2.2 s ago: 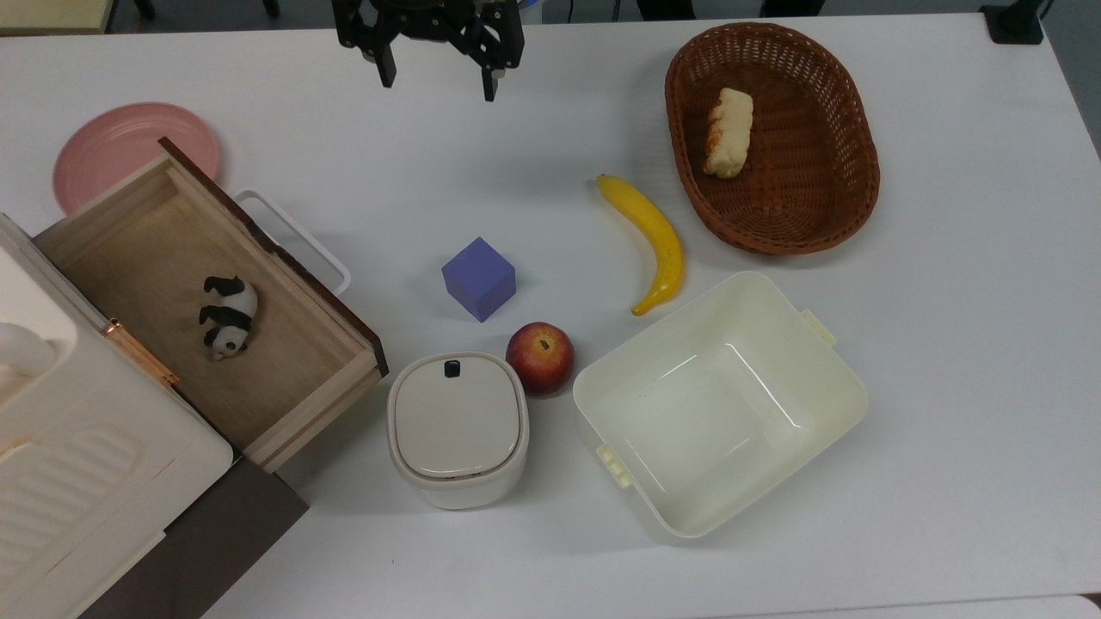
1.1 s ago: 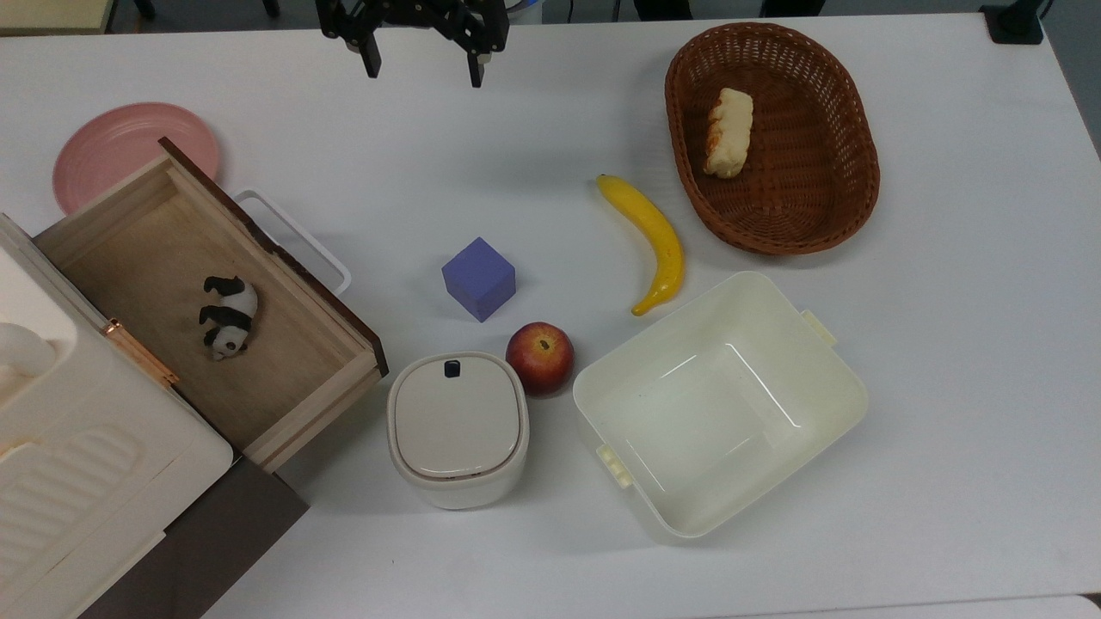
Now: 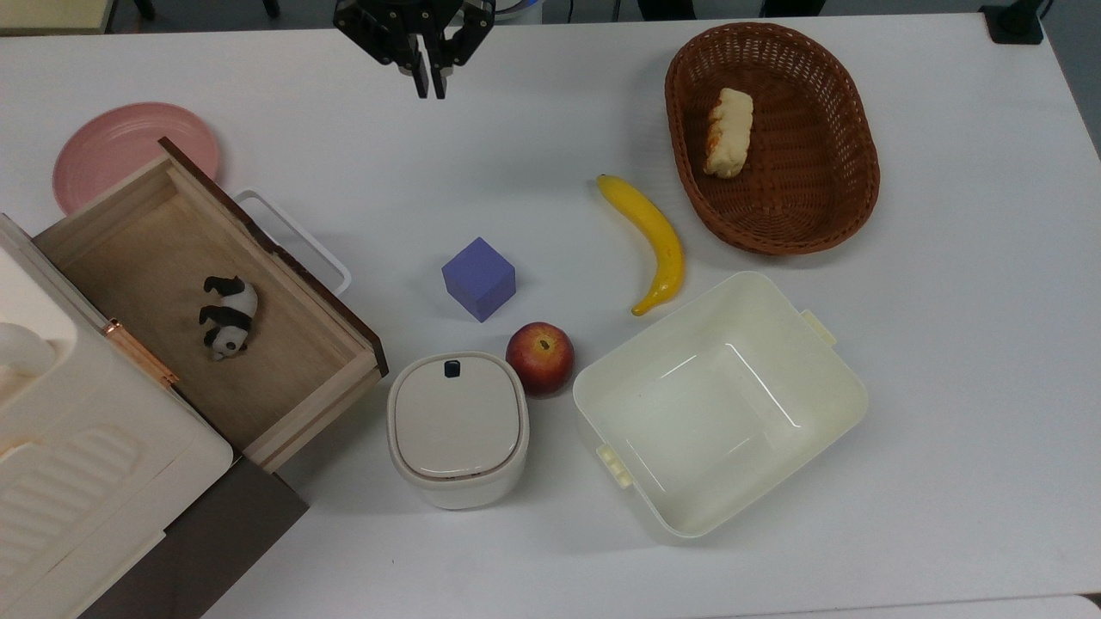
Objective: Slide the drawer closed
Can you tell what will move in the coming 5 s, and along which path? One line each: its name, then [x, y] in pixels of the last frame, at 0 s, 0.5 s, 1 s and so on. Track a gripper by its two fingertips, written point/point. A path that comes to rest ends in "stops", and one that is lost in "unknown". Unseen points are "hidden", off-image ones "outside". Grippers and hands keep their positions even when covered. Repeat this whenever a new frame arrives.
wooden drawer with white handle: [210, 304] [210, 304] [210, 304] [210, 304] [210, 304] [210, 304] [210, 304] [206, 306] [205, 307] [198, 311] [184, 319]
toy panda: [229, 316] [229, 316] [229, 316] [229, 316] [229, 316] [229, 316] [229, 316] [225, 318] [224, 319] [216, 323] [203, 331]
gripper: [426, 91]/[442, 91] [431, 93]/[437, 93] [430, 108]/[430, 108] [403, 217]/[404, 217] [378, 225]/[379, 225] [368, 238]/[369, 238] [347, 250]/[348, 250] [334, 252]/[334, 252] [334, 253]/[335, 254] [325, 261]/[325, 261] [314, 268]/[314, 268]

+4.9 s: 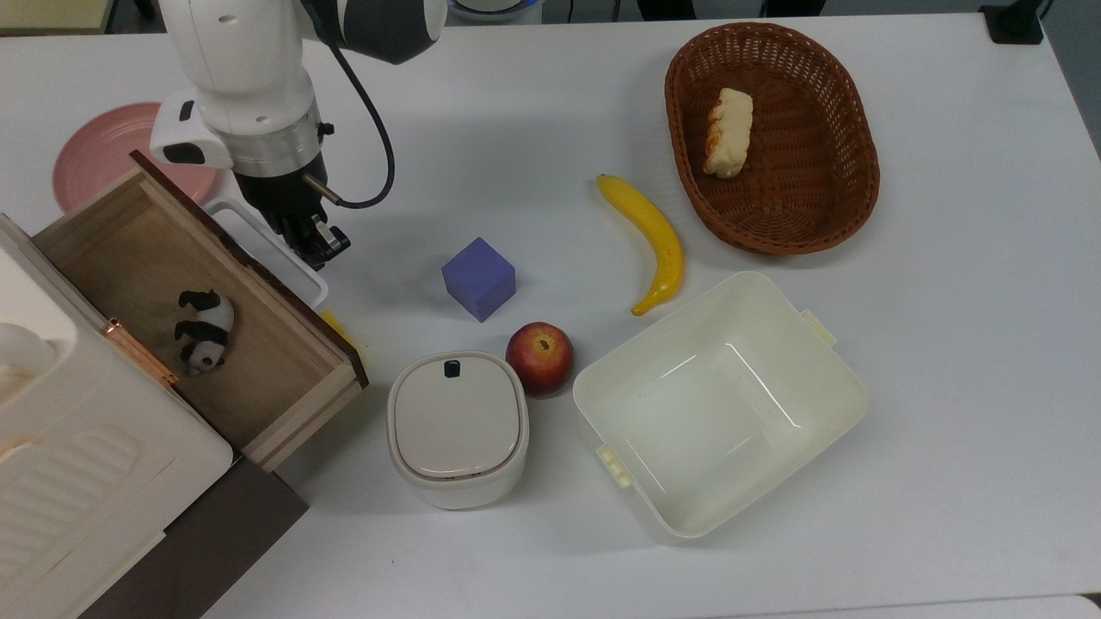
wooden drawer with white handle: [186, 318] [171, 329] [156, 340] [147, 348] [139, 355] [130, 362] [116, 371] [105, 380] [95, 387] [87, 393] [80, 398]
toy panda: [205, 330] [190, 341] [175, 352] [166, 360] [157, 367] [149, 372] hidden hidden hidden hidden hidden
gripper: [314, 268]/[314, 268] [296, 273]/[297, 274] [275, 279]/[275, 280] [266, 288]/[267, 288] [262, 297]/[263, 297] [255, 306]/[255, 306] [239, 313]/[240, 314] [231, 316]/[232, 317] [218, 326]/[219, 326] [213, 330]/[213, 330] [203, 335]/[204, 336]

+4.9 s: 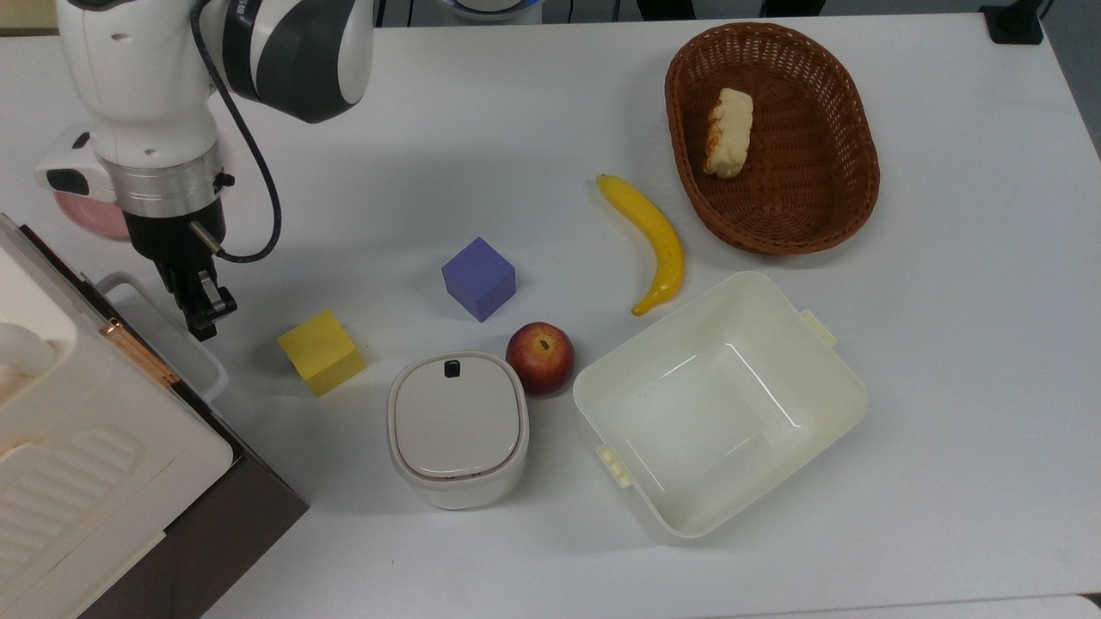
gripper: [205, 334]/[206, 335] [203, 335]/[203, 336] [203, 335]/[203, 336] [200, 335]/[201, 336] [209, 338]/[209, 339] [329, 342]/[330, 342] [387, 254]/[388, 254] [395, 155]/[396, 155] [383, 131]/[388, 132] [348, 121]/[424, 128] [323, 96]/[422, 106]

